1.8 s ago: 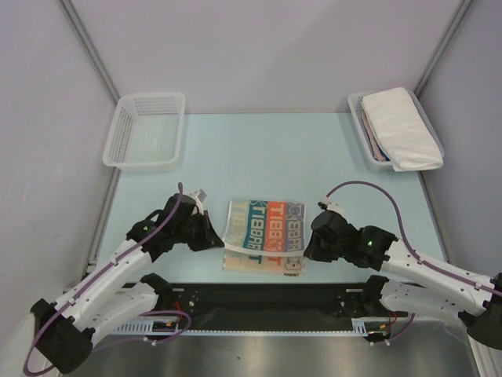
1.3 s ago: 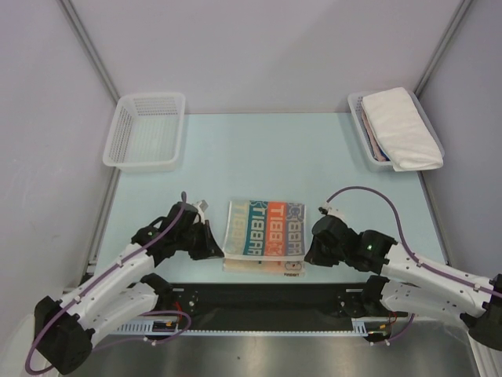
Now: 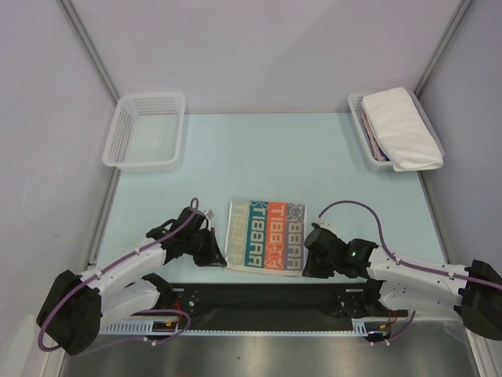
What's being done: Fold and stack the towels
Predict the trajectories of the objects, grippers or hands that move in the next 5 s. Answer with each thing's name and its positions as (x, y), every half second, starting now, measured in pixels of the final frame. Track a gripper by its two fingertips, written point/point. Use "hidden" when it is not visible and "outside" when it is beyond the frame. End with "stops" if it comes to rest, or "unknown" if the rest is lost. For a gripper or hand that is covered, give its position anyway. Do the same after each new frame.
robot's left gripper: (225, 264)/(225, 264) (225, 266)/(225, 266) (224, 269)/(225, 269) (220, 270)/(226, 268) (236, 221)/(241, 220) (261, 212)/(265, 210) (260, 211)/(263, 209) (260, 211)/(263, 209) (261, 208)/(265, 207) (262, 200)/(266, 199) (250, 202)/(254, 200)
robot's right gripper: (304, 274)/(304, 274) (304, 276)/(304, 276) (303, 276)/(304, 276) (304, 276)/(312, 277) (295, 226)/(297, 227) (263, 204)/(263, 204) (263, 204)/(263, 204) (281, 203)/(281, 203) (292, 202)/(292, 202) (290, 200)/(290, 200) (295, 211)/(295, 211)

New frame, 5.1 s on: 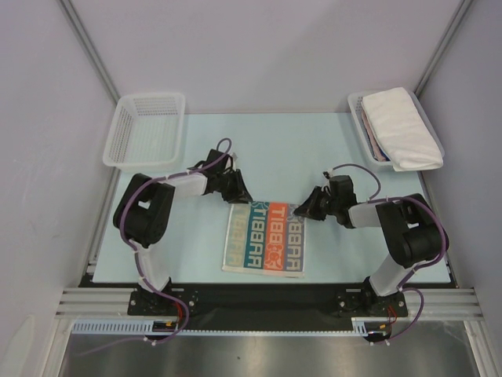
striped lettered towel: (265, 239) (266, 238) (267, 237) (267, 237) (267, 237) (267, 237) (267, 237) (267, 237) (267, 237) (267, 237) (268, 229)
robot's left gripper: (248, 201)/(252, 200) (241, 200)/(244, 199) (227, 198)/(231, 196) (224, 196)/(235, 194) (229, 200)/(239, 198) (229, 204)/(237, 203) (232, 202)/(236, 202) (234, 202)/(236, 202) (236, 202)/(236, 202) (236, 202)/(236, 202) (239, 197)/(239, 197)
robot's right gripper: (296, 211)/(296, 211) (299, 209)/(299, 209) (302, 209)/(302, 209) (310, 206)/(313, 207) (310, 207)/(314, 210) (307, 204)/(311, 206) (304, 203)/(308, 205) (302, 202)/(308, 204) (304, 204)/(310, 206) (306, 206)/(307, 206) (307, 198)/(307, 198)

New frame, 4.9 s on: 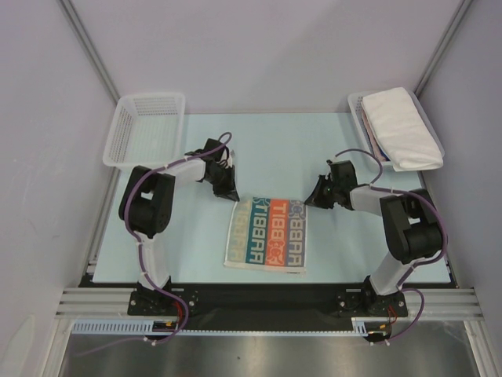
striped lettered towel: (267, 234) (272, 206) (271, 201) (271, 205) (271, 208) stops
robot's left gripper: (238, 200)/(238, 200) (244, 169)/(244, 169) (239, 173)/(239, 173) (235, 179)/(235, 179) (231, 187)/(232, 187) (222, 197)/(231, 194) (226, 199)/(236, 195) (230, 200)/(240, 197) (233, 205)/(238, 203) stops
robot's right gripper: (307, 202)/(307, 202) (310, 175)/(310, 175) (312, 173)/(312, 173) (314, 183)/(314, 183) (312, 195)/(312, 195) (313, 207)/(319, 209) (311, 207)/(318, 210) (309, 208)/(316, 212) (310, 212)/(312, 213) (307, 205)/(316, 210) (304, 211)/(313, 215)

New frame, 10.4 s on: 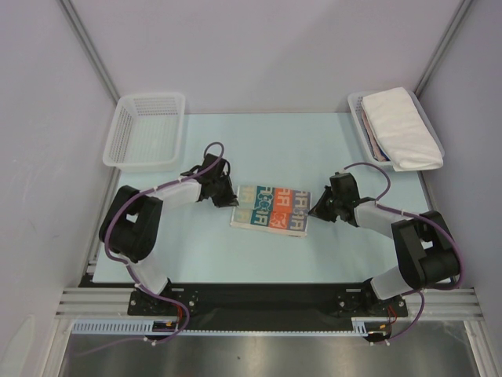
robot's left gripper: (237, 203)/(237, 203) (238, 196)/(238, 196) (235, 199)/(235, 199) (231, 212)/(231, 212) (232, 212)/(232, 212) (231, 213)/(231, 213) (232, 220)/(232, 220) stops
robot's right gripper: (310, 212)/(310, 212) (312, 205)/(312, 205) (308, 212)/(308, 212) (307, 225)/(307, 225) (308, 225)/(308, 225) (308, 226)/(308, 226) (309, 232)/(309, 232) (307, 235)/(307, 235) (305, 236)/(305, 236) (306, 234)/(306, 234) (305, 238)/(307, 239)

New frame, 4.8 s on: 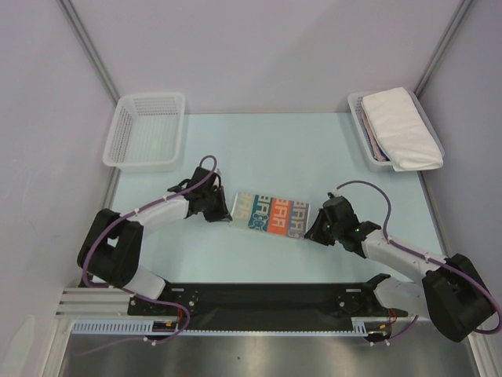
robot's left gripper: (231, 219)/(231, 219) (223, 212)/(230, 210) (254, 211)/(258, 210) (252, 220)/(255, 219) (252, 218)/(256, 217) (259, 202)/(262, 201) (250, 201)/(254, 200) (240, 198)/(245, 197) (233, 219)/(237, 218) stops
robot's right gripper: (306, 236)/(306, 236) (306, 230)/(310, 232) (283, 205)/(283, 205) (294, 207)/(294, 207) (302, 199)/(304, 200) (281, 221)/(283, 222) (284, 228)/(285, 229) (286, 228)/(288, 229) (300, 216)/(304, 218) (302, 220)/(315, 225) (295, 218)/(306, 222)

